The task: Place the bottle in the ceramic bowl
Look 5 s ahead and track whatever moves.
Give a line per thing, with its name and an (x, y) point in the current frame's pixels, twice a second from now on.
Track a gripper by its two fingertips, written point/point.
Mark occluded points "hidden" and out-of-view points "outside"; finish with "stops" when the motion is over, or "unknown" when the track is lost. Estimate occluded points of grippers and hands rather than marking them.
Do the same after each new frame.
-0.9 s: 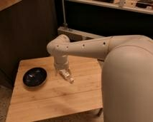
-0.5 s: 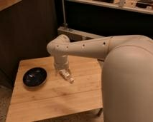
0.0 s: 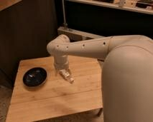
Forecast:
robot's right gripper: (56, 75)/(70, 73) (56, 75)/(70, 73) (56, 75)/(70, 73) (56, 75)/(70, 73) (57, 74)/(70, 69) (58, 73)/(69, 67) (60, 73)/(70, 66) (60, 71)/(70, 64) (61, 73)/(70, 67) (61, 76)/(70, 69) (60, 77)/(70, 71)

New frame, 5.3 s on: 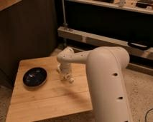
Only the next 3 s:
clear plastic bottle: (64, 73) (58, 73) (52, 73) (46, 73) (34, 76) (33, 76) (35, 75)
robot's right gripper: (60, 78)/(69, 71) (62, 77)/(68, 73) (62, 74)/(64, 73) (50, 76)/(51, 74) (35, 81)/(37, 79) (33, 83)/(41, 75) (33, 82)/(43, 72)

